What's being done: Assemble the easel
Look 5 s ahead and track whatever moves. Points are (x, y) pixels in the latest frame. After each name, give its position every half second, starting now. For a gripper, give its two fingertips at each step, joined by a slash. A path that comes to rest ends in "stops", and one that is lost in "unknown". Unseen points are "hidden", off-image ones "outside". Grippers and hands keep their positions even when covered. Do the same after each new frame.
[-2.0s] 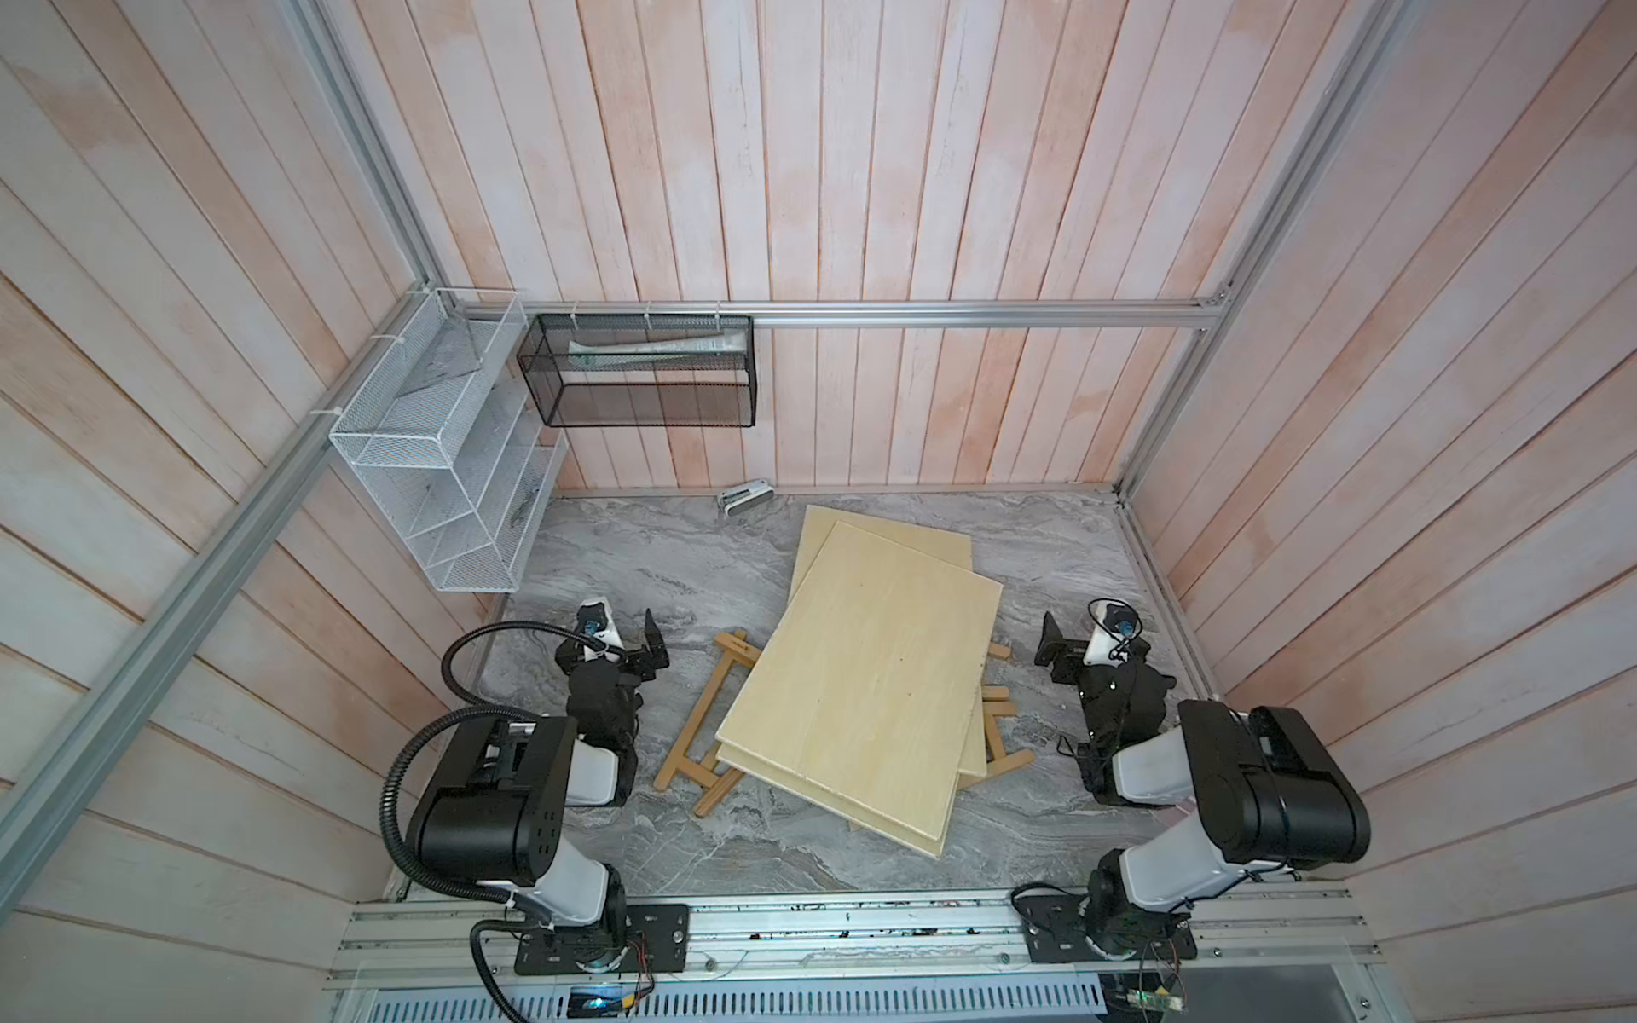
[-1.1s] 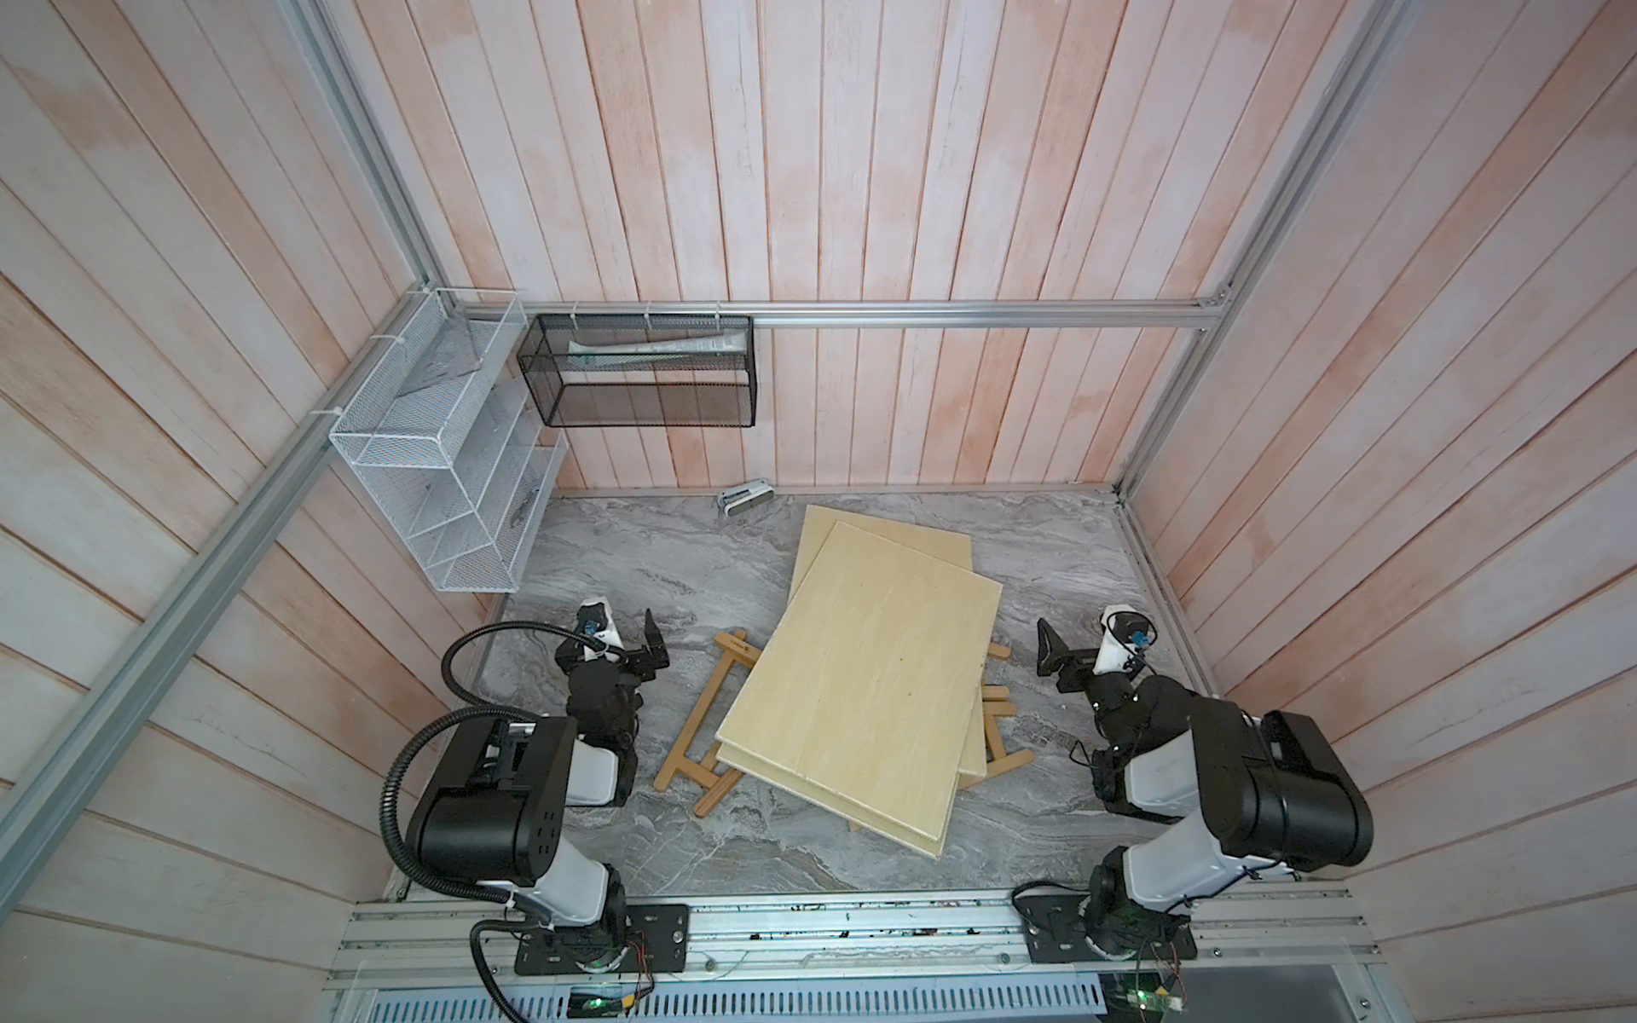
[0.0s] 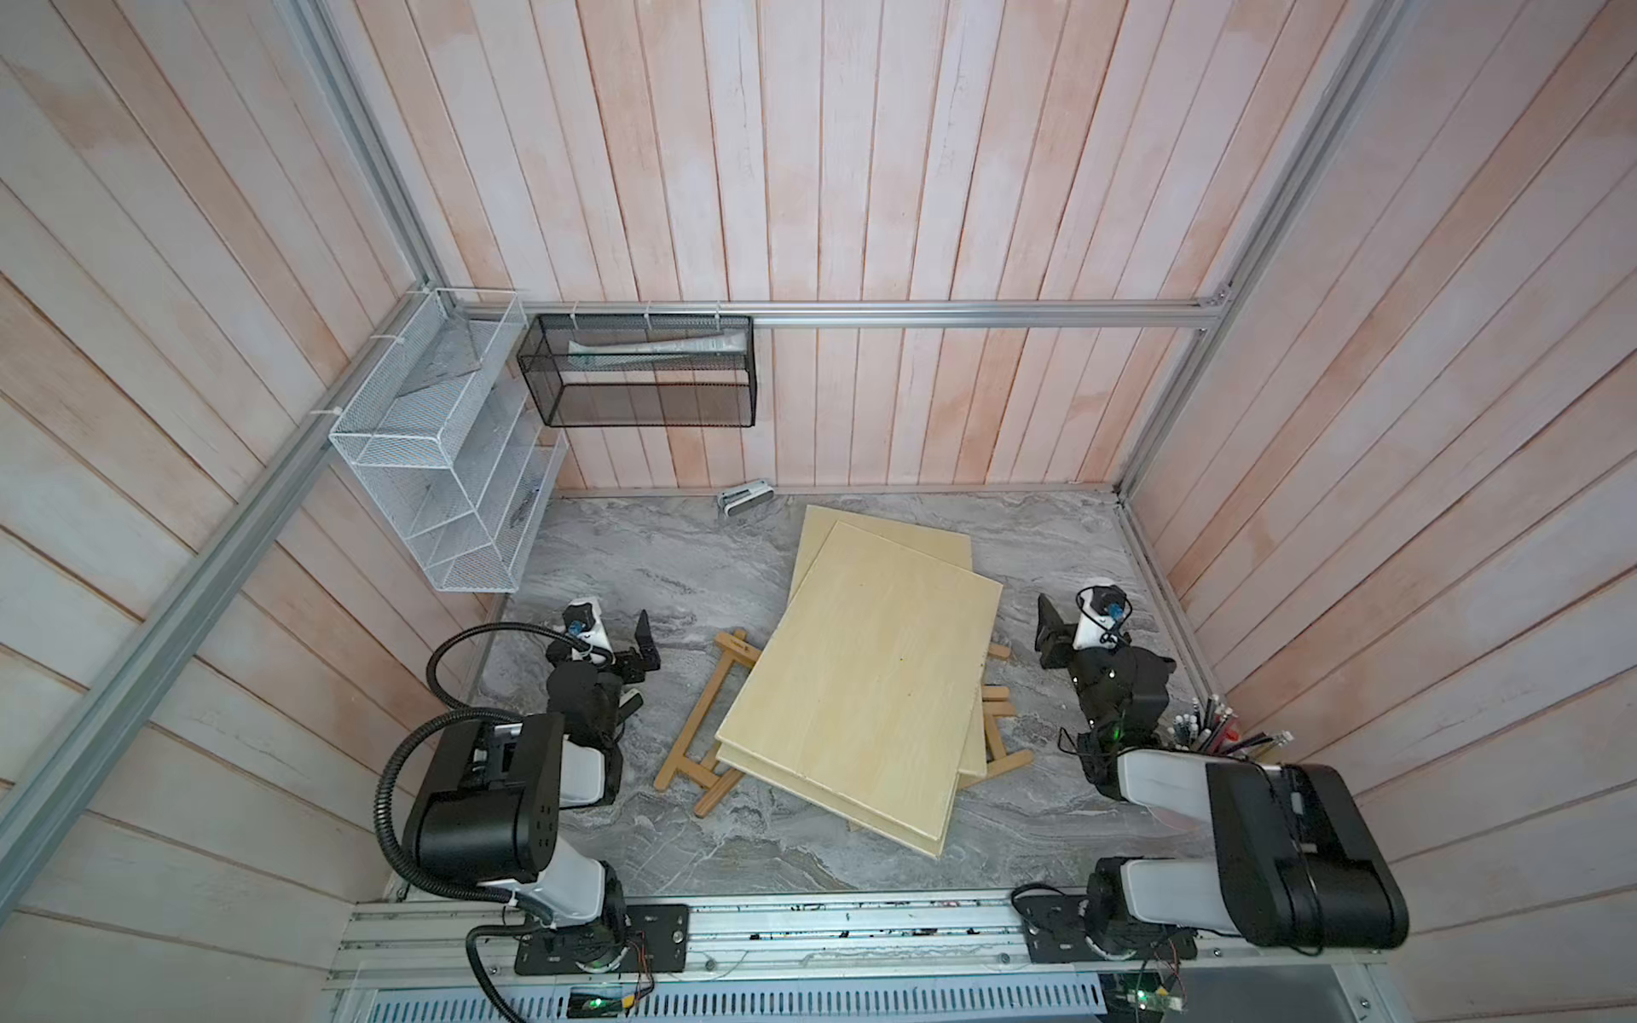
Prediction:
light plywood board: (870, 665) (870, 665) (870, 665) (870, 665) (870, 665) (870, 665) (870, 661) (860, 651) (831, 638) (821, 642) (818, 633)
robot's left gripper: (582, 622)/(644, 614) (613, 544)/(683, 539) (745, 588)/(804, 581) (768, 620)/(825, 618) (765, 627)/(823, 626) (759, 638)/(817, 638) (763, 631)/(821, 631) (752, 625)/(807, 615) (735, 635)/(789, 622) (725, 655)/(770, 637) (745, 628)/(771, 618)
robot's right gripper: (1043, 595)/(1081, 594) (982, 576)/(1011, 577) (950, 633)/(974, 639) (945, 684)/(964, 695) (947, 702)/(968, 713) (951, 715)/(973, 727) (953, 692)/(974, 708) (940, 643)/(961, 656) (899, 634)/(923, 638) (886, 629)/(910, 631) (882, 617)/(907, 618)

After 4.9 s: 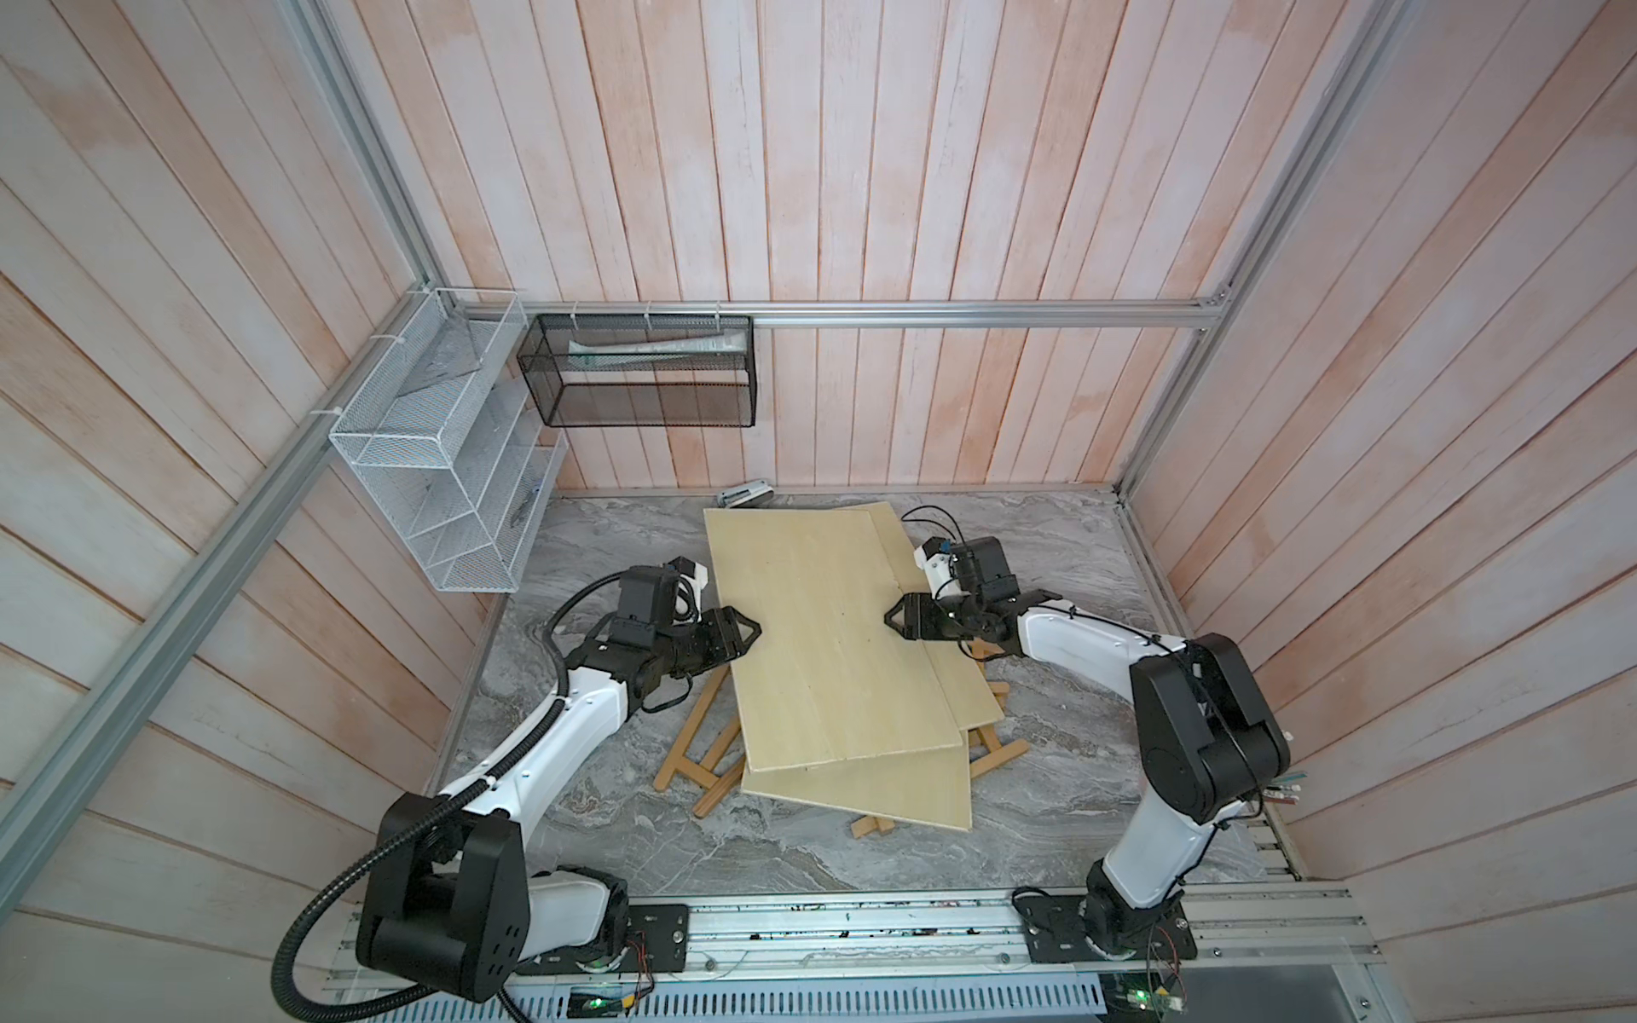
light plywood board: (818, 634) (817, 626) (815, 619) (814, 617) (815, 606) (795, 580) (775, 553) (759, 530) (752, 523) (739, 515) (739, 508)
light plywood board: (859, 627) (859, 630) (859, 632) (859, 631) (860, 629) (866, 626) (871, 624) (875, 622) (870, 623) (831, 620) (814, 620)
light plywood board: (862, 685) (862, 685) (862, 685) (862, 685) (862, 685) (862, 685) (862, 685) (862, 685) (856, 685) (827, 683) (816, 683)
small wooden easel: (724, 721) (724, 721) (724, 721) (724, 721) (724, 721) (724, 721) (724, 721) (724, 721) (717, 723) (685, 735) (673, 739)
small wooden easel: (921, 657) (921, 657) (921, 657) (921, 657) (921, 657) (921, 657) (921, 657) (921, 657) (913, 657) (875, 657) (859, 657)
robot's left gripper: (736, 642)/(763, 630) (767, 618)/(783, 612) (760, 622)/(775, 613) (752, 618)/(770, 607) (759, 598)/(763, 595) (757, 576)/(761, 574) (736, 547)/(740, 545) (701, 529)/(705, 527) (698, 526)/(703, 525) stops
robot's right gripper: (883, 619)/(908, 620) (860, 611)/(882, 610) (852, 617)/(874, 614) (850, 619)/(873, 615) (854, 622)/(876, 617) (934, 597)/(961, 600) (974, 633)/(1003, 641) (982, 653)/(1013, 662) (972, 641)/(1004, 647) (933, 639)/(964, 640) (917, 655)/(950, 652)

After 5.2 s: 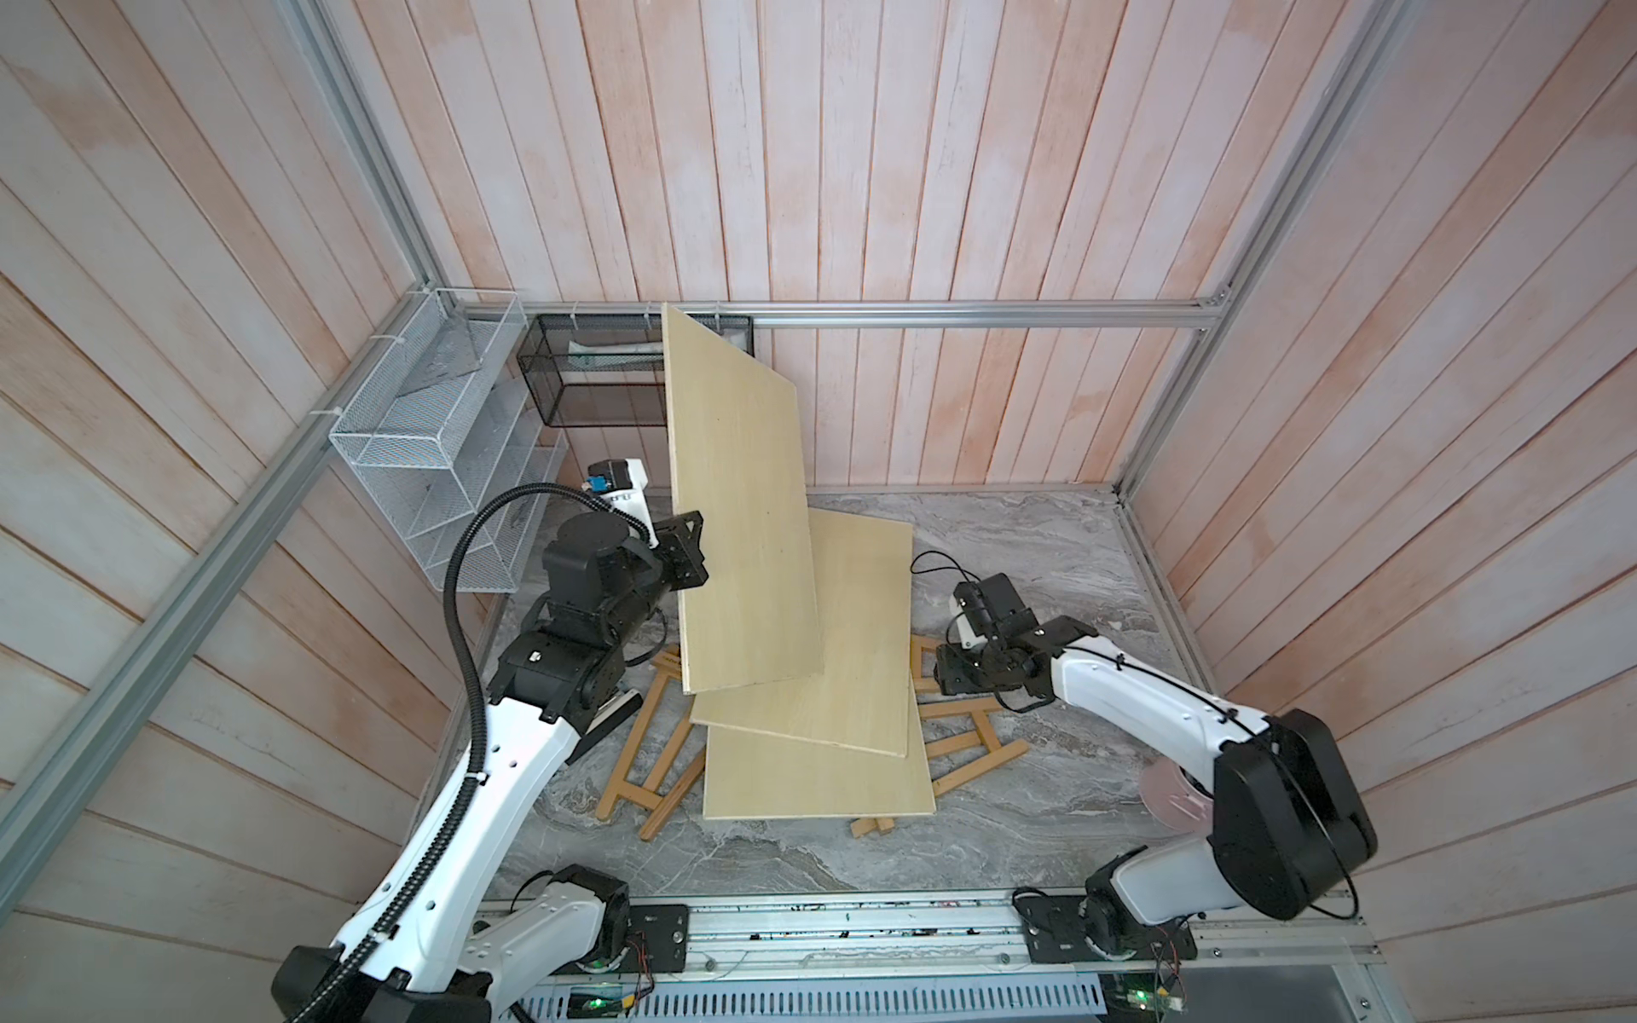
light plywood board: (742, 506) (749, 501) (747, 496) (748, 495) (751, 494) (754, 496) (752, 506) (749, 509) (765, 509) (819, 523) (857, 535)
small wooden easel: (929, 747) (929, 747) (962, 729) (1026, 637) (1055, 584) (1056, 563) (1023, 558) stops
robot's left gripper: (692, 517)/(697, 516) (700, 511)/(705, 509) (699, 507)/(703, 506) (699, 504)/(703, 503) (704, 500)/(709, 499) (710, 495)/(715, 494) (708, 499)/(713, 499) (708, 501)/(713, 500) (725, 499)/(730, 498) (792, 501)/(797, 500) (829, 503)/(834, 502)
robot's right gripper: (937, 674)/(972, 672) (970, 729)/(993, 730) (1014, 718)/(1028, 721) (1109, 669)/(1124, 673) (1144, 538)/(1160, 540) (1127, 536)/(1141, 532) (1070, 521)/(1080, 515) (1061, 522)/(1072, 515) (1026, 494)/(1076, 480) (933, 554)/(981, 532) (864, 620)/(894, 582)

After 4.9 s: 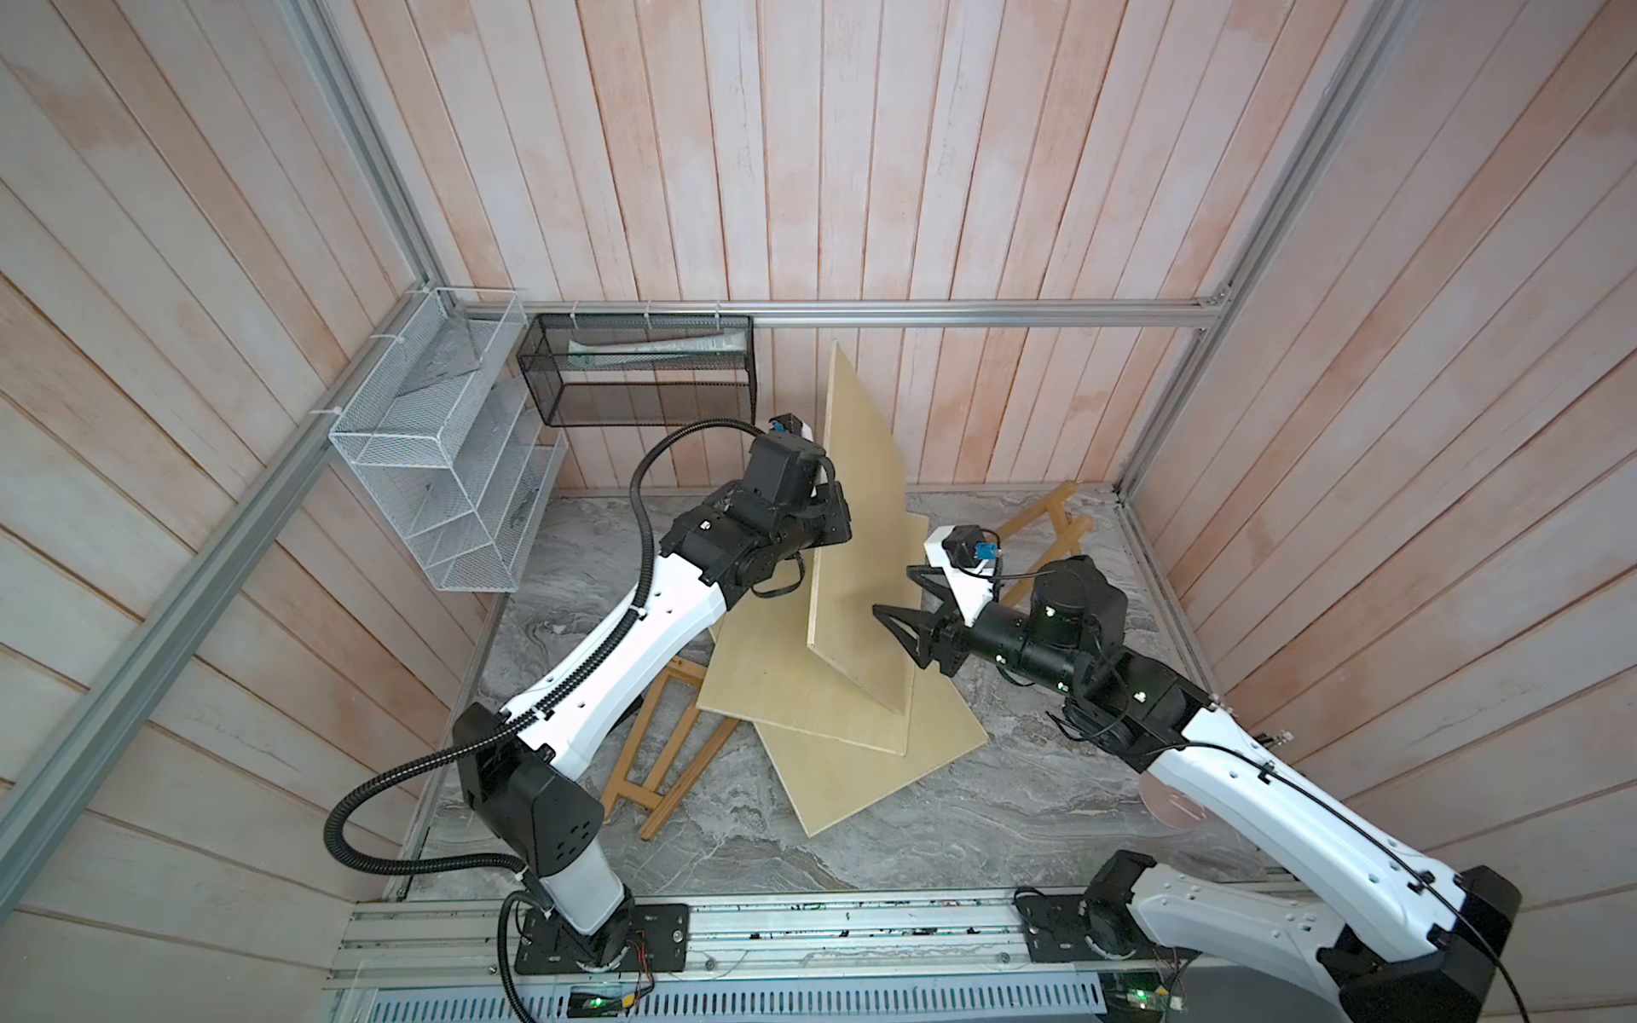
light plywood board: (862, 537) (844, 533) (850, 543) (866, 551) (869, 553) (870, 544) (887, 525) (907, 514) (944, 511) (991, 511) (1008, 511)
robot's left gripper: (832, 504)/(837, 503) (809, 493)/(814, 492) (803, 509)/(806, 506) (808, 507)/(811, 504) (762, 480)/(784, 446) (716, 530)/(739, 497) (760, 575)/(784, 548) (773, 575)/(798, 549) (778, 580)/(804, 555) (778, 570)/(807, 546) (800, 556)/(834, 539)
robot's right gripper: (875, 607)/(907, 573) (822, 644)/(855, 605) (841, 629)/(872, 599) (859, 591)/(870, 582) (860, 605)/(870, 595) (882, 563)/(894, 554) (886, 528)/(898, 519) (912, 513)/(924, 505) (944, 523)/(958, 518) (1010, 536)/(1025, 535) (1030, 552)/(1043, 553)

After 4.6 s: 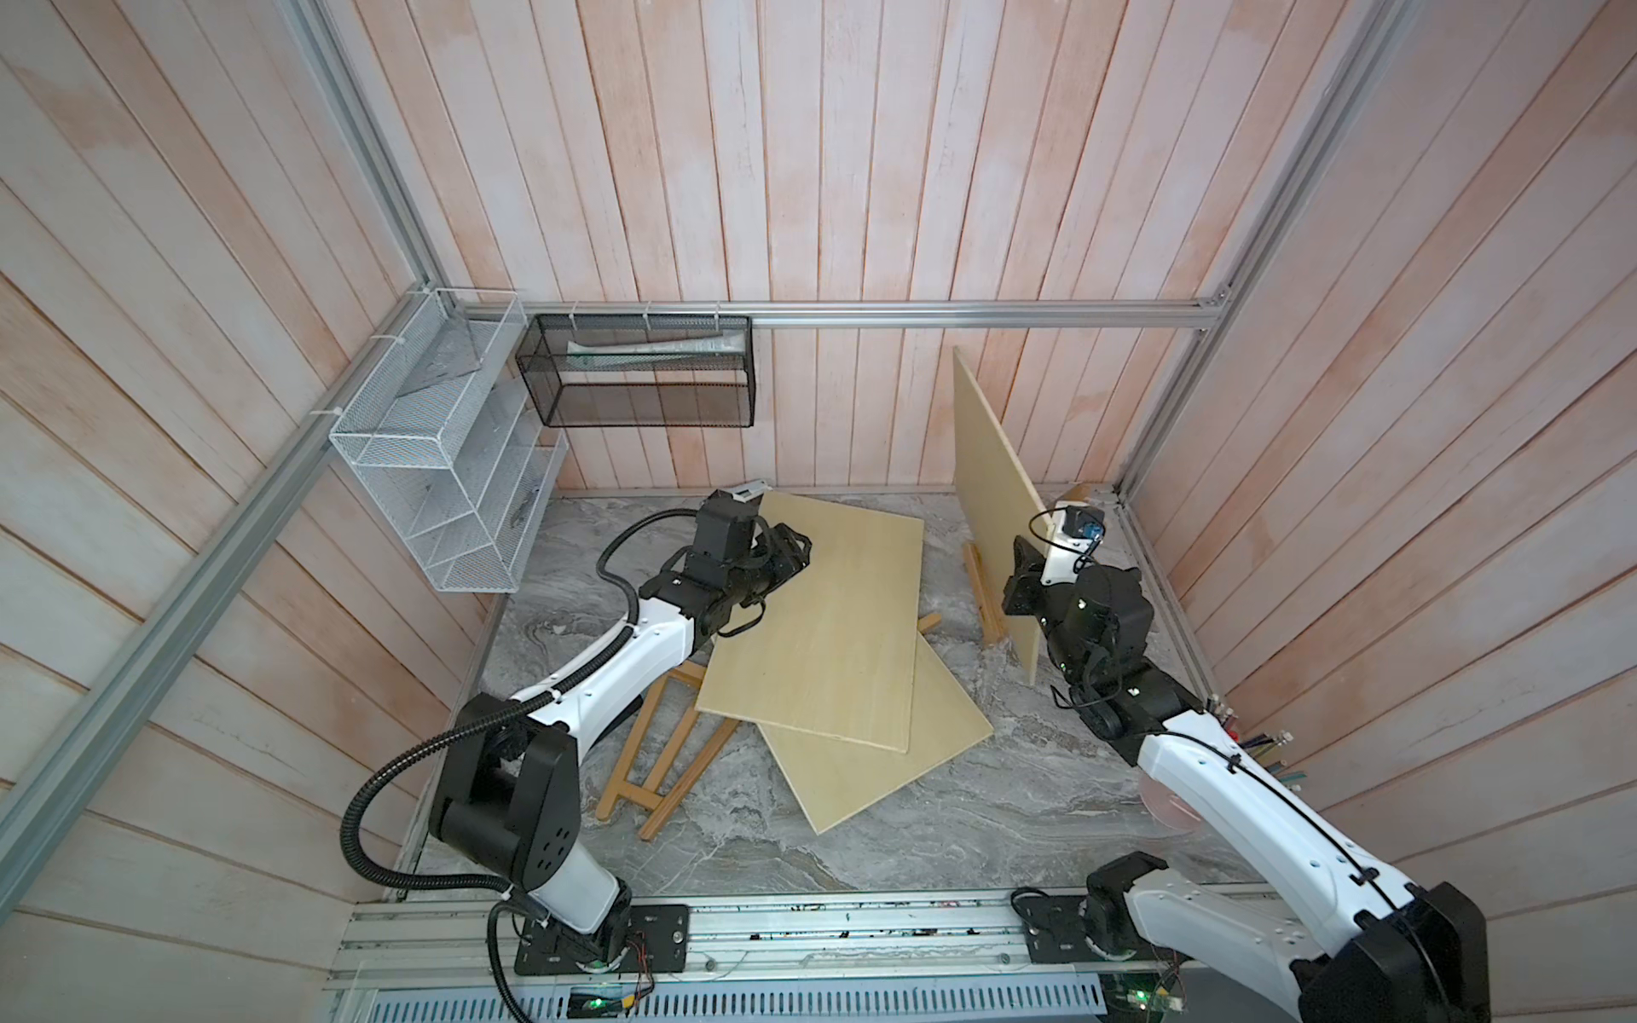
robot's left gripper: (779, 565)/(809, 543) (810, 555)/(846, 540) (903, 573)/(939, 567) (967, 580)/(996, 572) (958, 593)/(985, 583) (959, 586)/(982, 576) (961, 585)/(982, 575) (970, 582)/(984, 575) (970, 580)/(977, 577) (952, 574)/(953, 573) (949, 567)/(950, 567)
robot's right gripper: (1018, 540)/(1032, 540) (1030, 555)/(1043, 556) (1041, 564)/(1053, 567) stops

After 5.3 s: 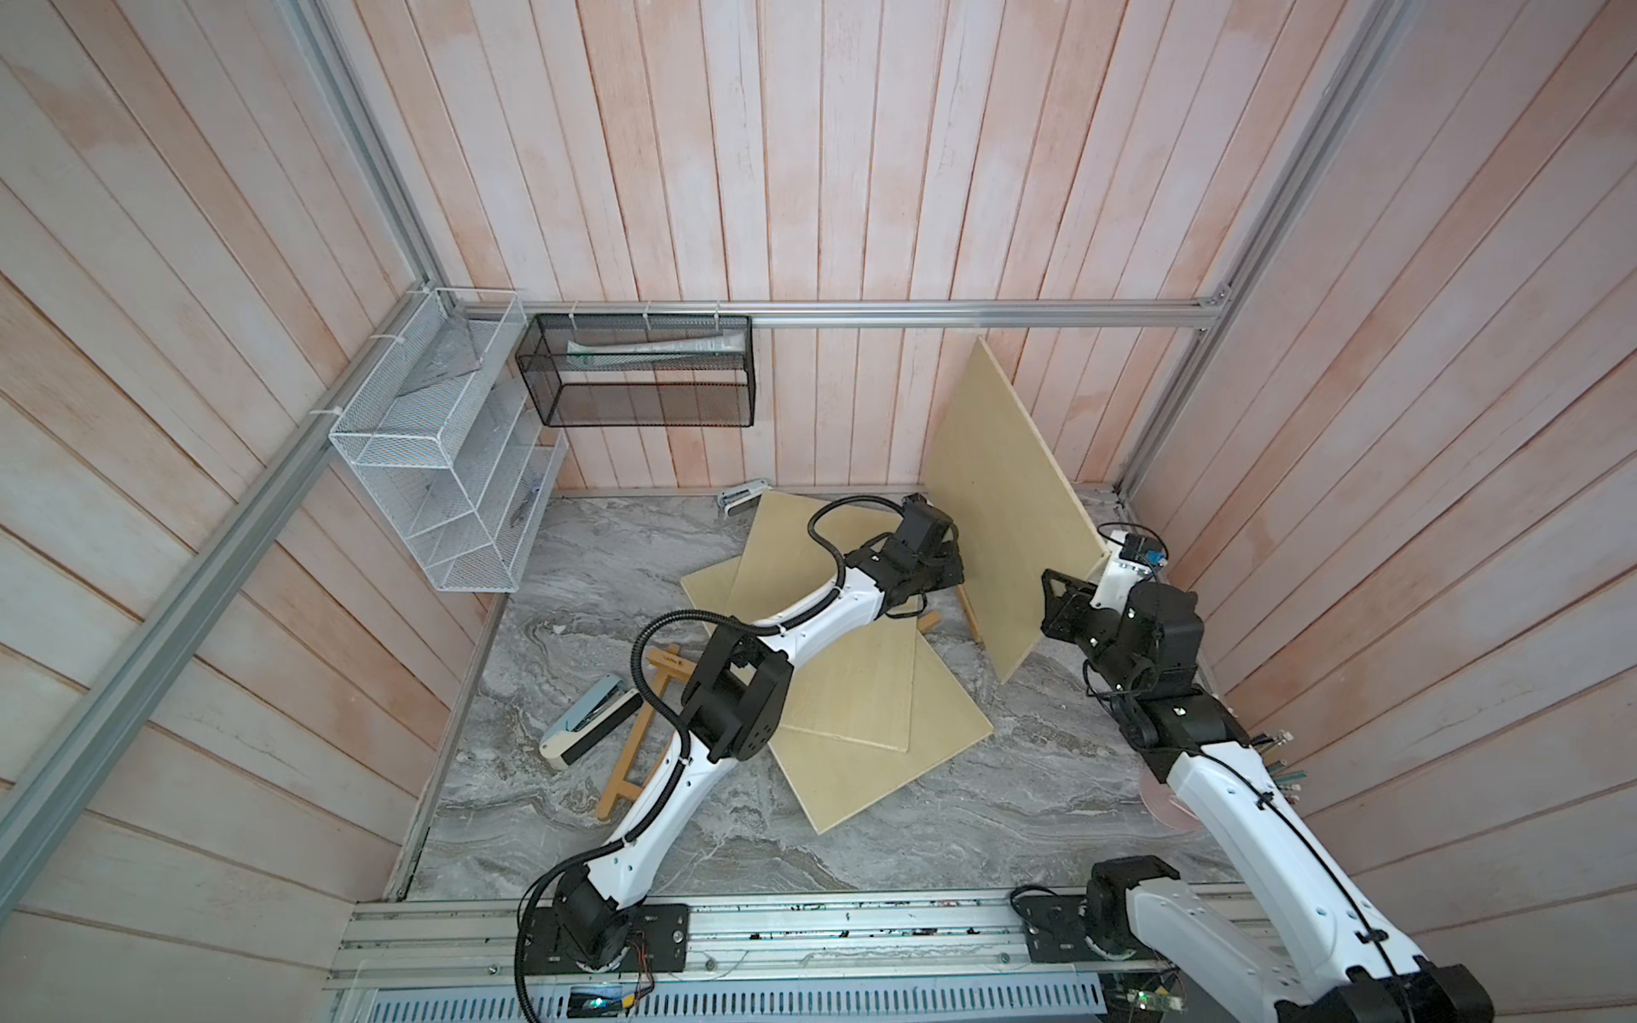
light plywood board: (1008, 506) (1010, 509) (1015, 514) (1016, 517) (1018, 520) (1018, 524) (1020, 524) (1025, 528) stops
robot's right gripper: (1046, 578)/(1056, 581) (1046, 580)/(1057, 583) (1054, 587)/(1065, 590) (1056, 576)/(1067, 579) (1061, 583)/(1072, 586) (1060, 586)/(1071, 588) (1058, 587)/(1070, 588) (1066, 583)/(1078, 584) stops

